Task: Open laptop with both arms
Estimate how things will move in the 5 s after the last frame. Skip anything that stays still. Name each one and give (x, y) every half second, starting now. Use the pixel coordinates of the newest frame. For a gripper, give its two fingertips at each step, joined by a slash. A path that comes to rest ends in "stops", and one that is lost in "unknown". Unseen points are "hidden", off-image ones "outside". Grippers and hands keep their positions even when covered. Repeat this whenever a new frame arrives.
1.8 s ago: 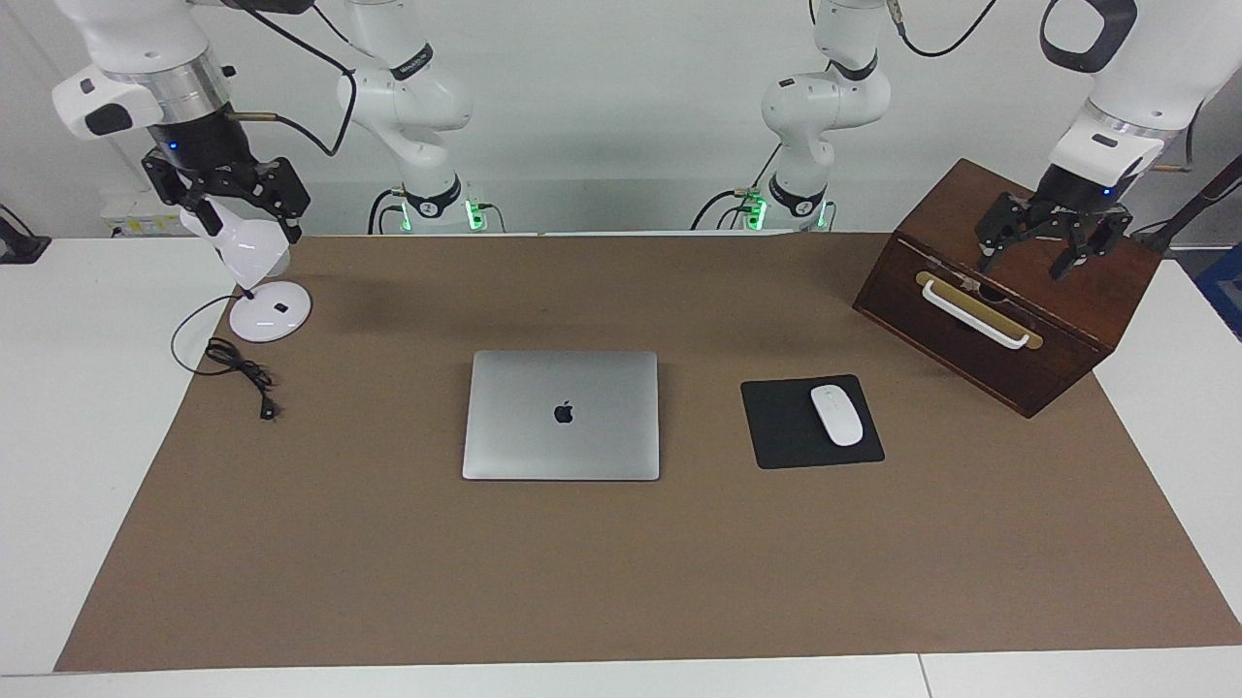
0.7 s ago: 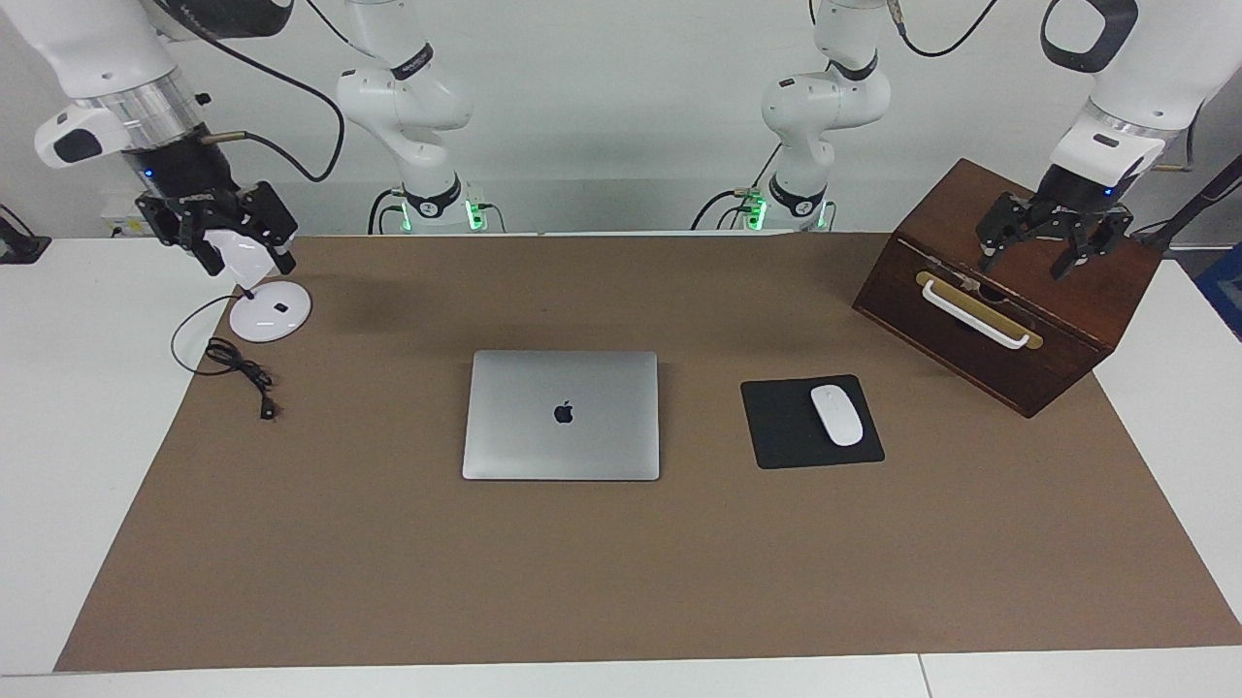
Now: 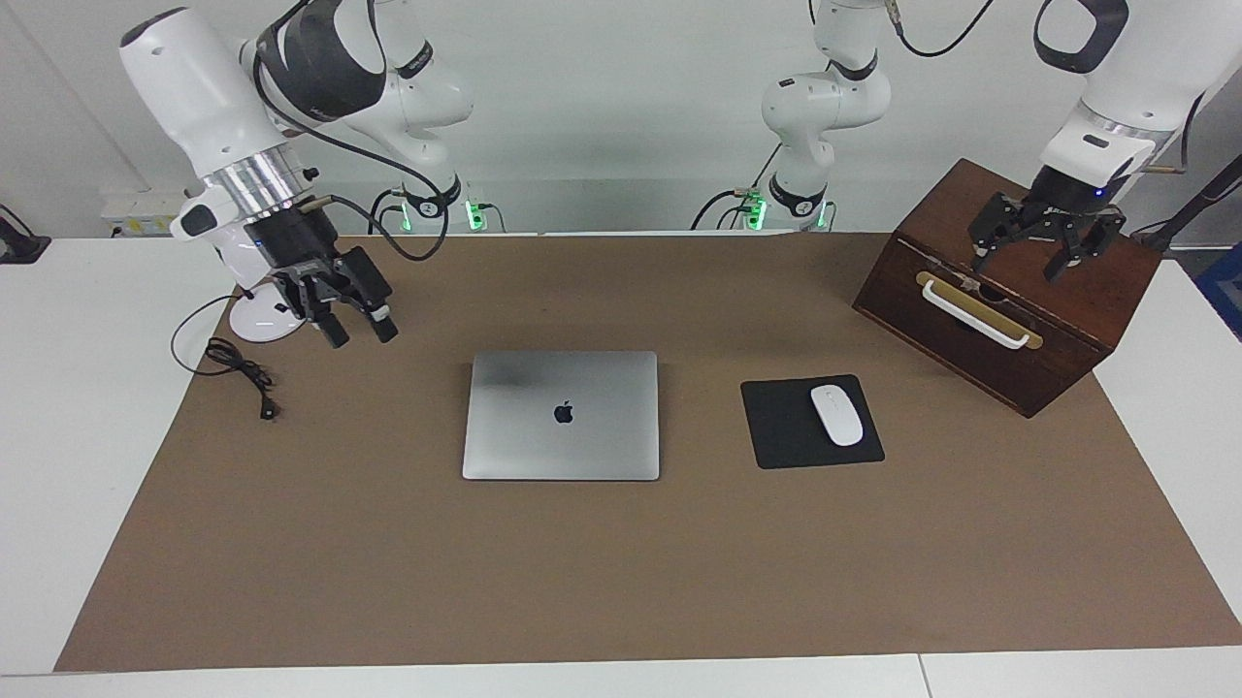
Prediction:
robot's left gripper: (982, 267)/(1049, 274) (982, 275)/(1029, 276) (1003, 281)/(1003, 281) (961, 308)/(962, 308) (880, 331)/(881, 331) (816, 348)/(817, 348) (753, 356)/(753, 356) (720, 362)/(720, 362) (688, 360)/(688, 360) (663, 350)/(664, 350) (651, 344)/(652, 344)
robot's right gripper: (342, 344)/(387, 338) (404, 342)/(431, 342) (428, 330)/(445, 332) (448, 314)/(462, 315) (472, 296)/(486, 296) (485, 281)/(495, 281) (493, 275)/(498, 274) (492, 278)/(497, 280) (493, 291)/(499, 297) (494, 295)/(500, 302) (499, 304)/(506, 314)

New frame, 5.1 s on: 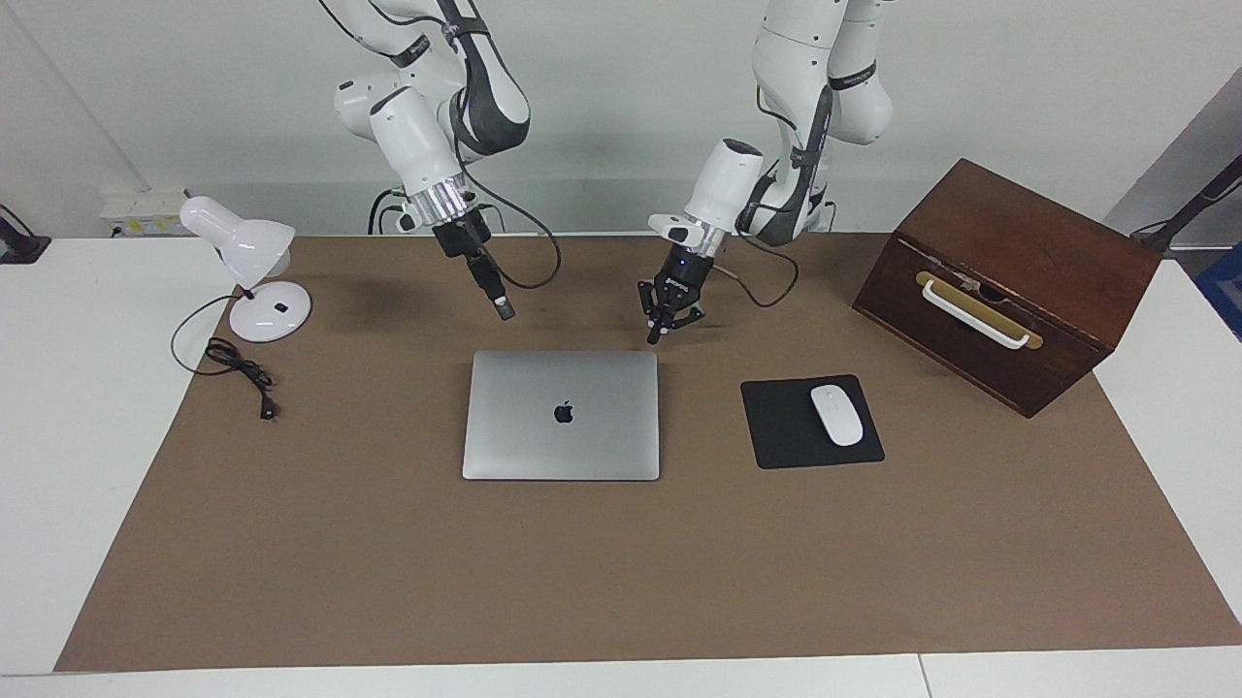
robot's left gripper: (651, 344)/(651, 345) (646, 355)/(646, 355) (644, 366)/(645, 366) stops
robot's right gripper: (501, 306)/(509, 317) (507, 314)/(517, 327) (518, 317)/(528, 333) (524, 324)/(535, 341) (528, 335)/(538, 353) (532, 343)/(543, 362) (535, 351)/(546, 370) (534, 359)/(545, 378) (540, 372)/(549, 388) (555, 380)/(563, 393) (547, 398)/(552, 410)

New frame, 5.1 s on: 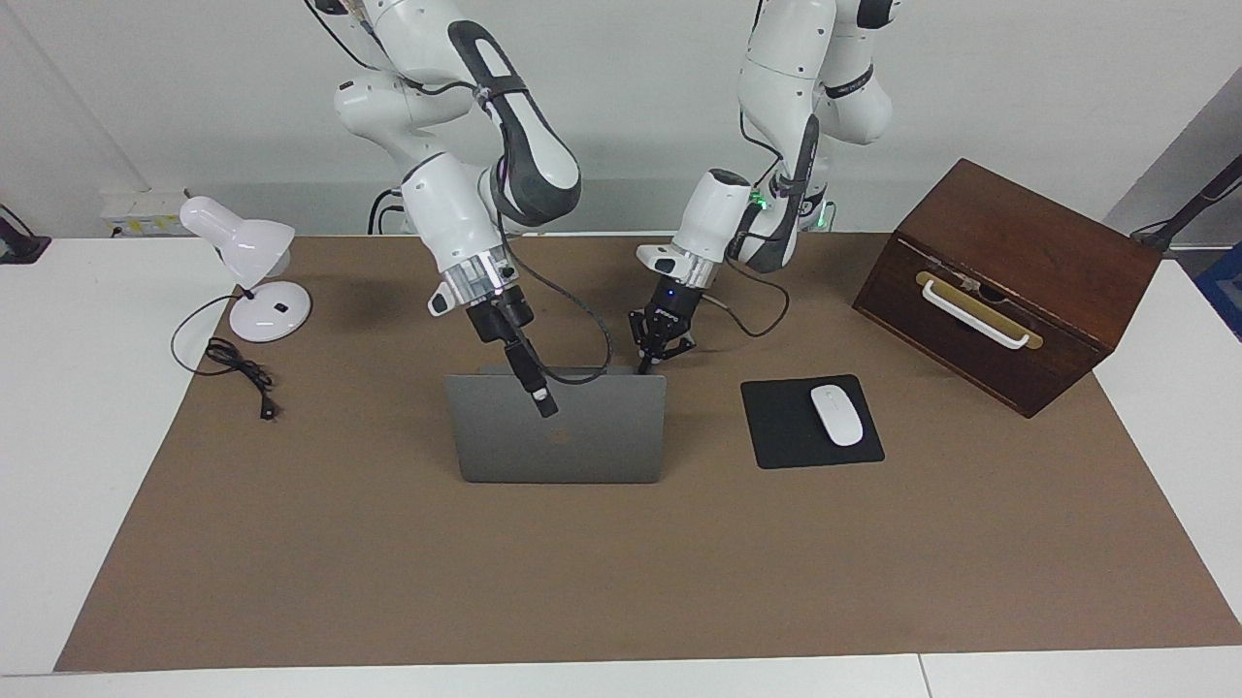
robot's left gripper: (642, 374)/(643, 375) (642, 374)/(643, 375) (642, 374)/(643, 375) (642, 374)/(643, 375) (642, 374)/(643, 375) (649, 379)/(649, 380) (653, 382)/(654, 382) (678, 366)/(679, 366) (745, 362)/(745, 362) (835, 341)/(846, 344) (895, 303)/(957, 313)
robot's right gripper: (546, 400)/(551, 413) (540, 419)/(542, 434) (542, 440)/(545, 456) (540, 453)/(541, 470) (573, 424)/(576, 435) (589, 353)/(589, 351) (525, 361)/(529, 348) (415, 406)/(447, 383) (342, 424)/(405, 416) (300, 374)/(367, 374) (189, 282)/(257, 284)

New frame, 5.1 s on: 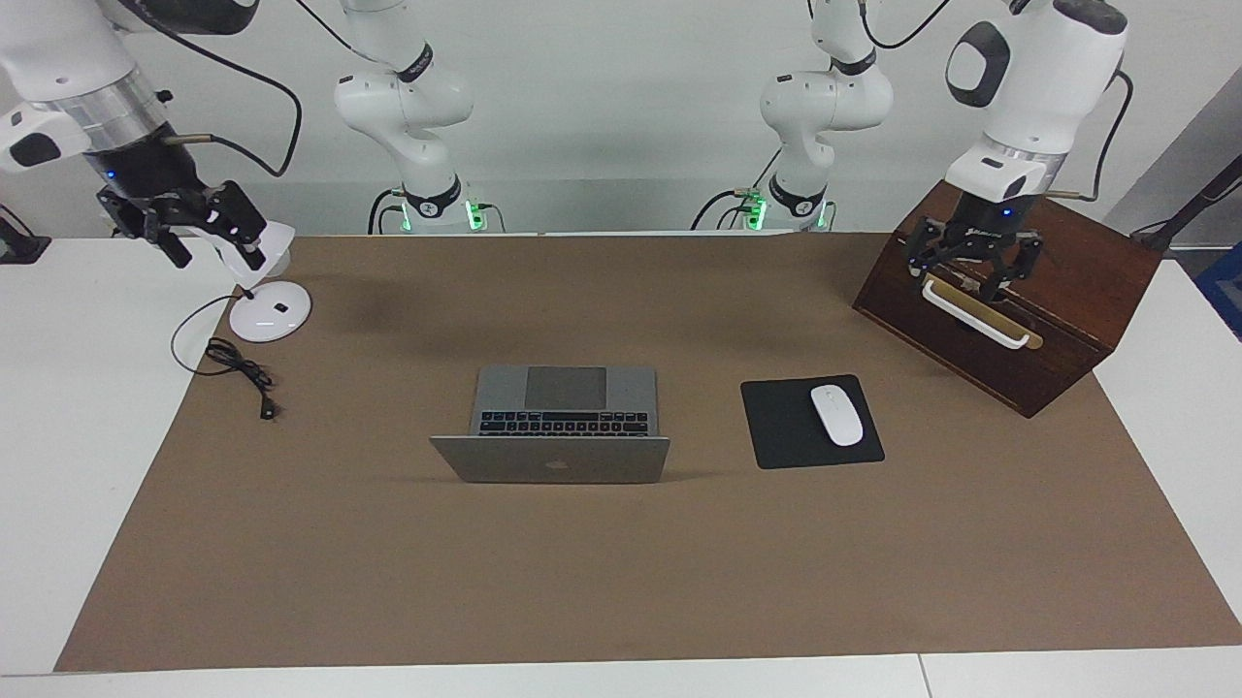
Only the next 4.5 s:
robot's left gripper: (917, 290)/(983, 299) (965, 240)/(1032, 244) (968, 222)/(1036, 225) (964, 225)/(1031, 229) (966, 230)/(1034, 233) (982, 234)/(1050, 235) (971, 249)/(1038, 250) stops
robot's right gripper: (188, 264)/(257, 266) (260, 247)/(329, 253) (262, 238)/(330, 244) (256, 239)/(324, 245) (238, 240)/(304, 248) (232, 246)/(299, 254) (243, 246)/(311, 253) (246, 242)/(314, 249) (252, 239)/(320, 246) (241, 235)/(310, 245)

